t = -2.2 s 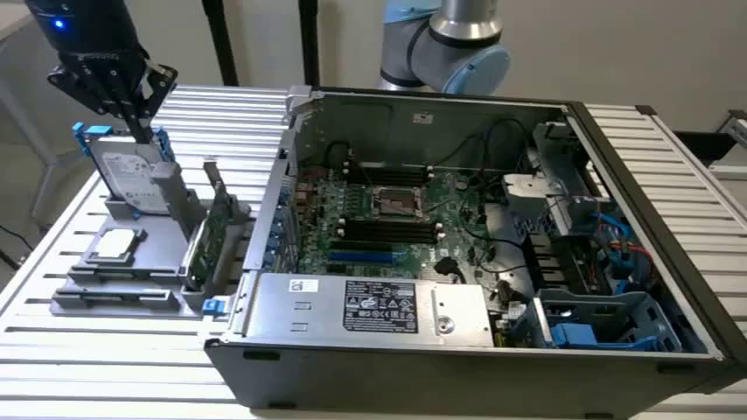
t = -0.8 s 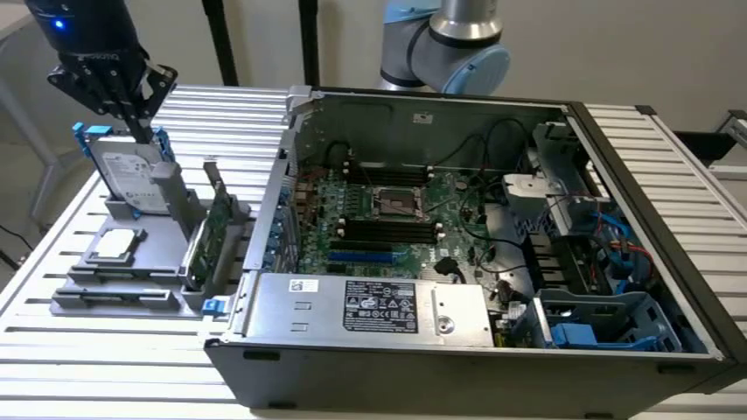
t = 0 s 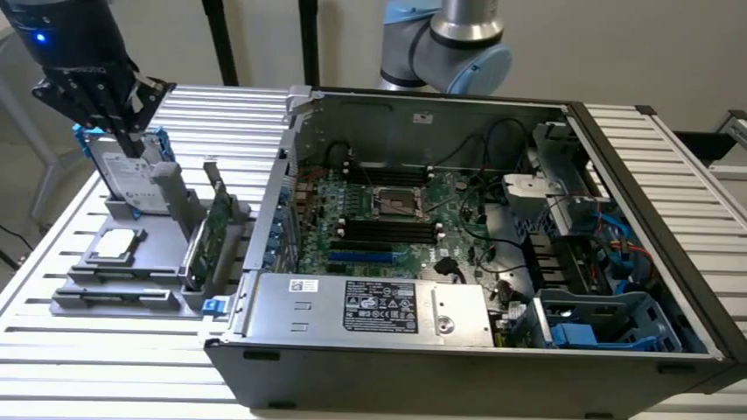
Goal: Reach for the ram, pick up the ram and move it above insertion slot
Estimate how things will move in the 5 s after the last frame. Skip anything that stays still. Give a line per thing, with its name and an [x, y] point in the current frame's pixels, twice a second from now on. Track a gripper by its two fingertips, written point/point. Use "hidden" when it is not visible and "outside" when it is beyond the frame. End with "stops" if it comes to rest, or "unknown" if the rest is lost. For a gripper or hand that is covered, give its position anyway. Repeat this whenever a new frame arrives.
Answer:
gripper: [140, 153]/[139, 153] [130, 166]/[130, 166] [122, 178]/[121, 178] [114, 190]/[113, 190] [104, 198]/[103, 198] [91, 203]/[90, 203] [78, 210]/[78, 210] stops

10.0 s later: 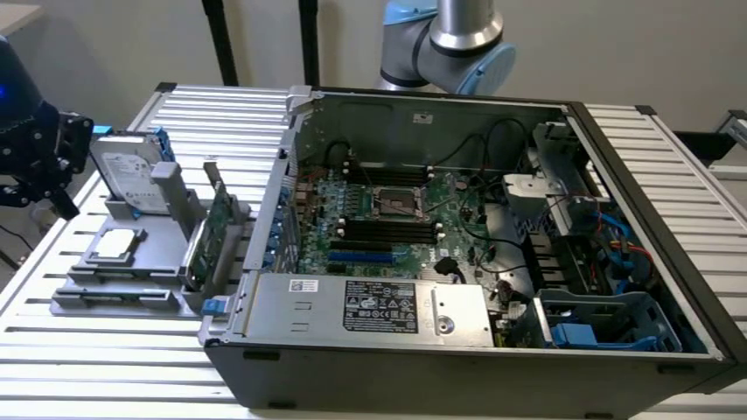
gripper: [70, 215]/[70, 215] [71, 215]/[70, 216] [71, 215]/[70, 216] [71, 216]/[71, 216] [76, 211]/[66, 221] [83, 210]/[64, 229] [86, 216]/[68, 235] [90, 222]/[72, 241] [92, 229]/[75, 247] [96, 234]/[79, 253] [98, 239]/[84, 258]

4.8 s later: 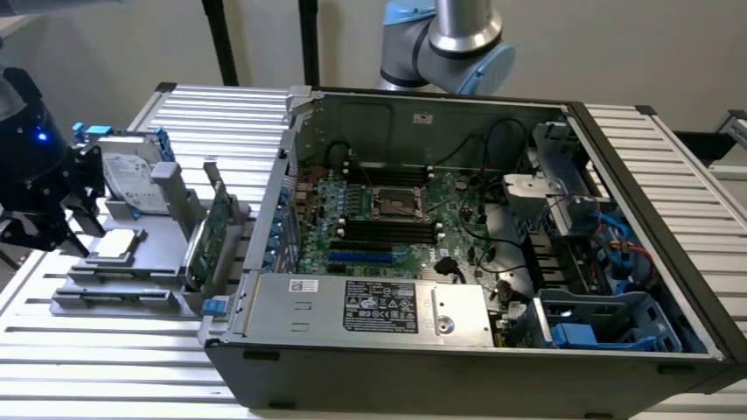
gripper: [97, 237]/[82, 256] [100, 243]/[86, 262] [102, 248]/[90, 268] [105, 254]/[93, 273] [106, 261]/[96, 280] [108, 266]/[97, 286] [110, 271]/[100, 291] [113, 276]/[104, 295] [115, 279]/[107, 299] stops

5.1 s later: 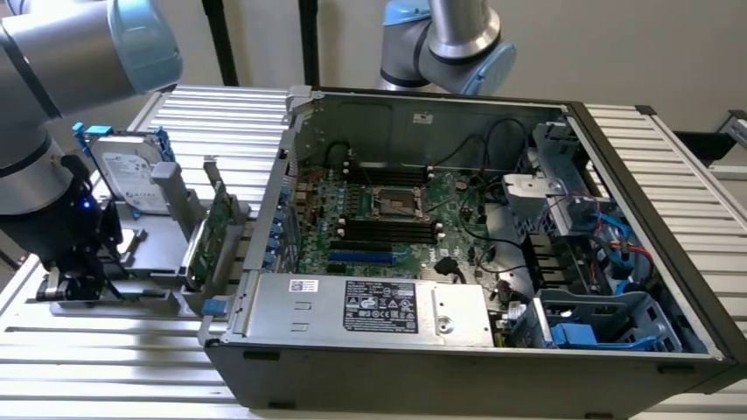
gripper: [119, 281]/[112, 300] [121, 282]/[114, 302] [123, 283]/[116, 303] [124, 285]/[118, 305] [126, 286]/[119, 306] [126, 287]/[121, 304] [124, 294]/[123, 297] stops

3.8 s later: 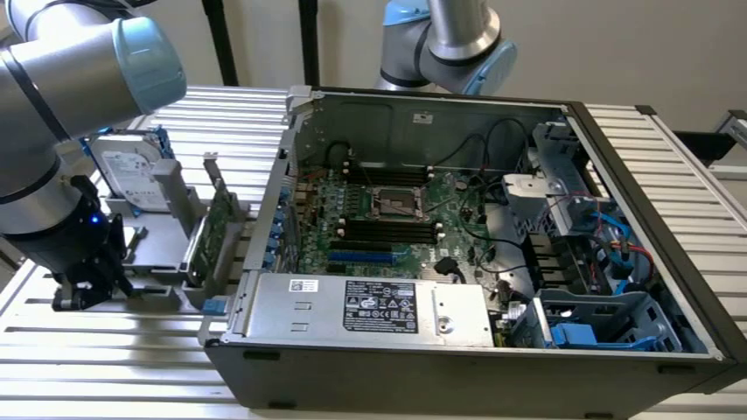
green RAM stick: [114, 292] [115, 292] [115, 292] [116, 292] [116, 292] [116, 291] [115, 290] [113, 287] [107, 279] [102, 270] [105, 259]
gripper: [123, 294]/[122, 297] [124, 294]/[123, 297] [125, 295]/[125, 297] [126, 295]/[125, 297] [126, 295]/[125, 297] [125, 294]/[125, 297] [124, 292]/[124, 295] [122, 289]/[121, 292] [119, 284]/[118, 287] [113, 274]/[112, 277] [108, 263]/[107, 266]

